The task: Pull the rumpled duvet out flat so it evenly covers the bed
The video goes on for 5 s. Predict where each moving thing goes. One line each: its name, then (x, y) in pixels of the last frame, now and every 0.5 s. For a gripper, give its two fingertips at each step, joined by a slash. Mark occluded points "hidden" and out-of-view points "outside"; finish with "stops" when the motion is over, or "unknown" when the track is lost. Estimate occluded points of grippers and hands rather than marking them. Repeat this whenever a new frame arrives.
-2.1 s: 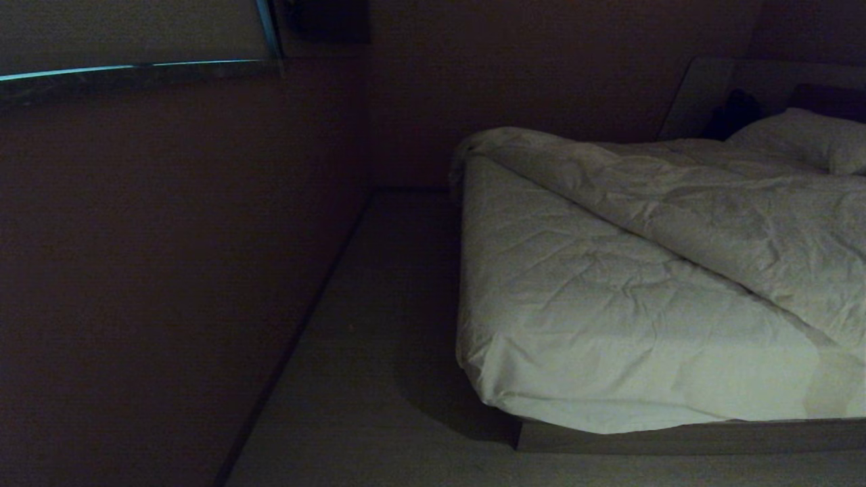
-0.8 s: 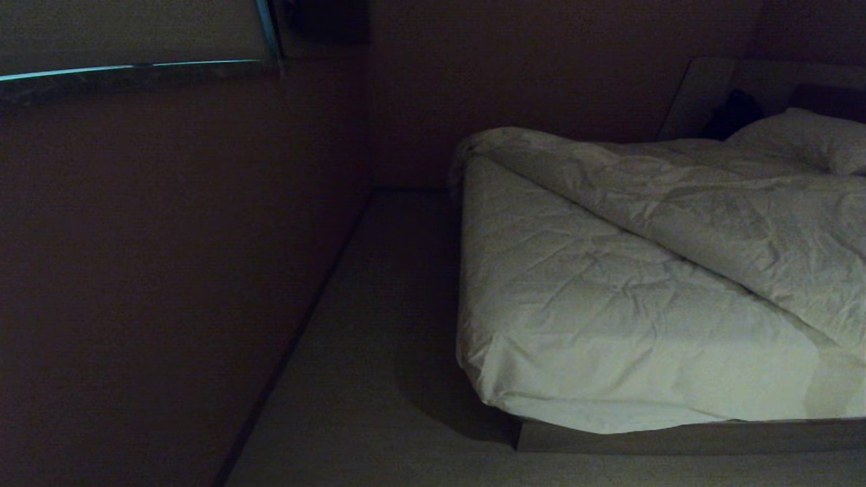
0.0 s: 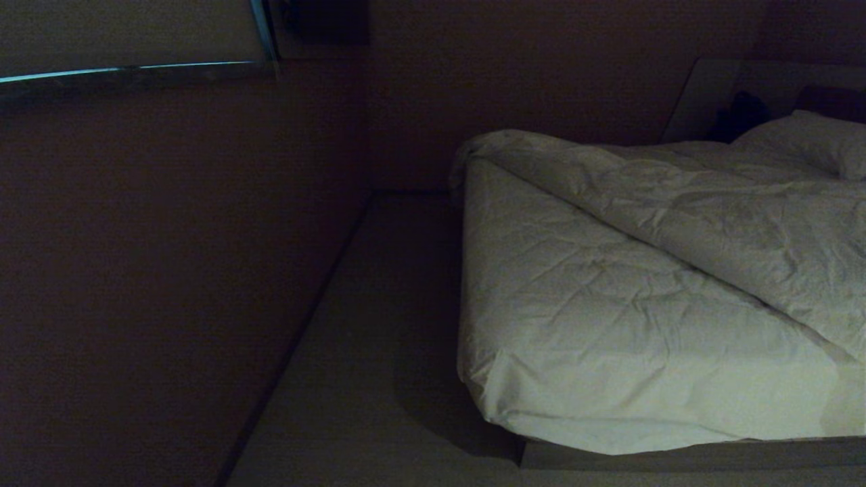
white duvet: (721, 221) (726, 227) (729, 230) (729, 231) (723, 235) (714, 241) (702, 249) (690, 257) (673, 265) (646, 273) (617, 278)

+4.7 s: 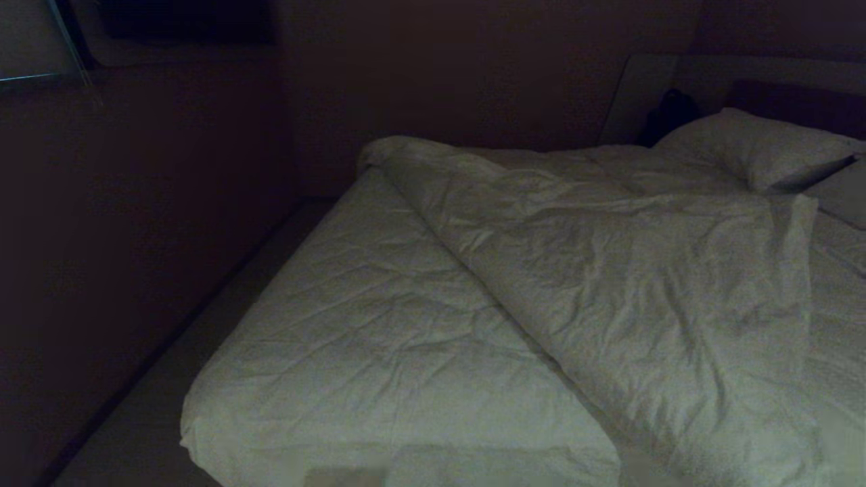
white duvet: (633, 276) (603, 280) (569, 282) (537, 284) (505, 285) (474, 287) (467, 287) stops

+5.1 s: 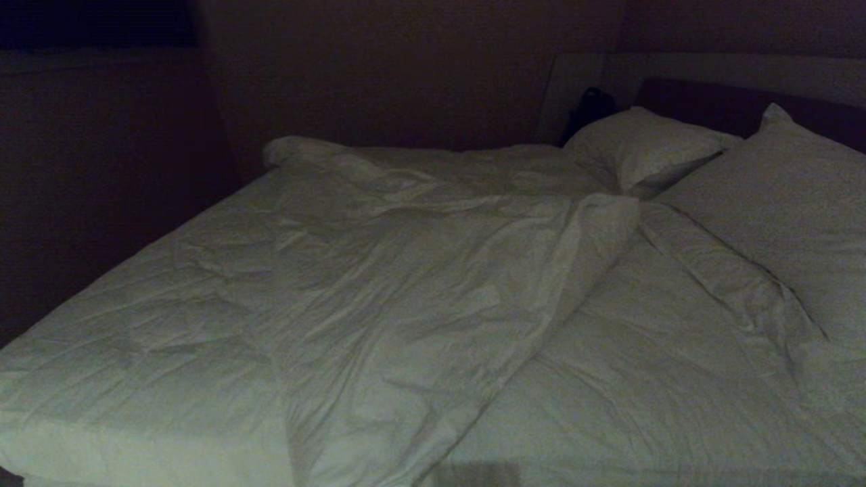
robot's left gripper: outside (37, 472)/(39, 474) (212, 259)/(214, 259) (353, 219)/(355, 220) (392, 244)/(394, 244) (408, 269)/(409, 270) (400, 275)/(419, 283) (387, 277)/(422, 292) (393, 289)/(433, 308) (402, 311)/(443, 332) (407, 321)/(448, 342)

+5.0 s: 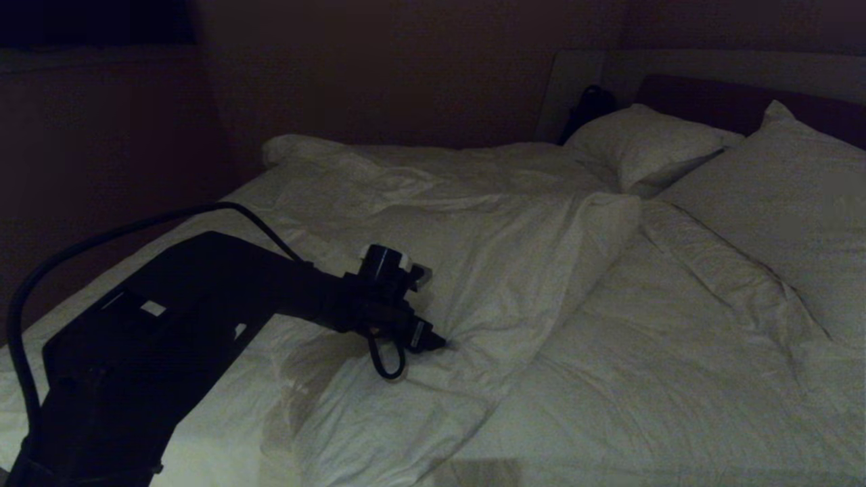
white duvet: (467, 287) (467, 287) (467, 287) (467, 287) (467, 287) (465, 286) (462, 286) (458, 286) (454, 288) stops
robot's left gripper: (407, 321)/(448, 342) (406, 323)/(448, 345) (412, 325)/(442, 341) (426, 332)/(427, 333) (425, 331)/(426, 332) (421, 325)/(423, 325) (398, 314)/(399, 314) (353, 321)/(354, 321) (292, 330)/(294, 330) (265, 358)/(266, 358) (259, 392)/(261, 392)

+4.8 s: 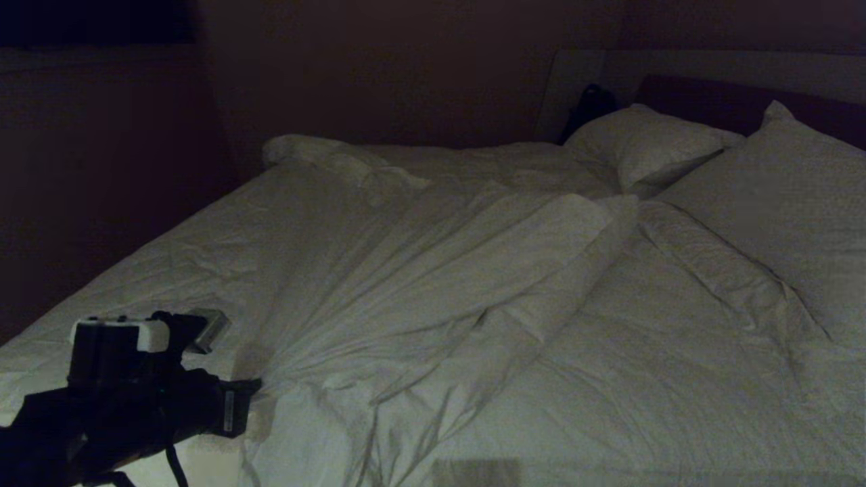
robot's left gripper: (260, 386)/(261, 387) (257, 396)/(266, 397) (243, 344)/(284, 349) (247, 285)/(283, 288) (291, 240)/(292, 240) (354, 237)/(355, 237) (404, 249)/(405, 250) (446, 276)/(447, 278) (447, 268)/(466, 287) (445, 262)/(474, 292) (442, 287)/(471, 321)

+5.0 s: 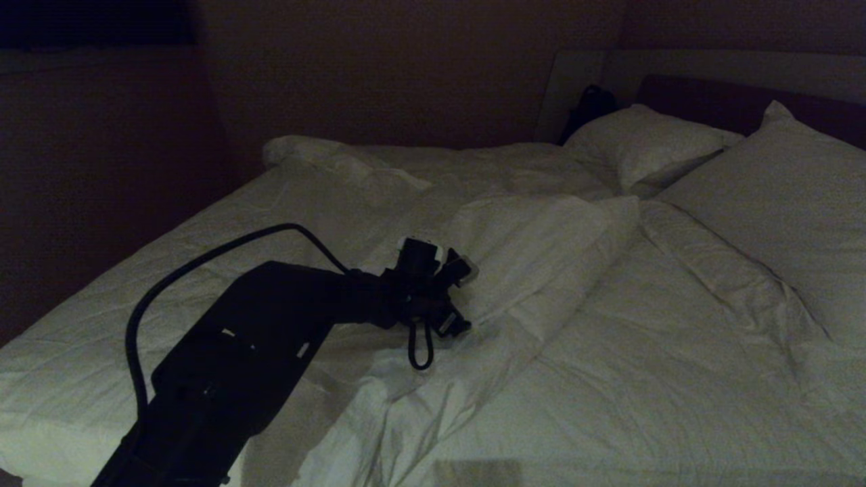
white duvet: (451, 291) (451, 291) (451, 291) (451, 290) (448, 288) (438, 288) (423, 290) (406, 295) (384, 302) (374, 307) (371, 310)
robot's left gripper: (442, 287)/(471, 321) (436, 297)/(465, 332) (440, 305)/(458, 325) (448, 297)/(450, 299) (437, 277)/(438, 278) (364, 256)/(366, 257) (266, 251)/(268, 252) (189, 268)/(192, 269) (92, 275)/(96, 276) (41, 329)/(45, 329) (21, 352)/(68, 355)

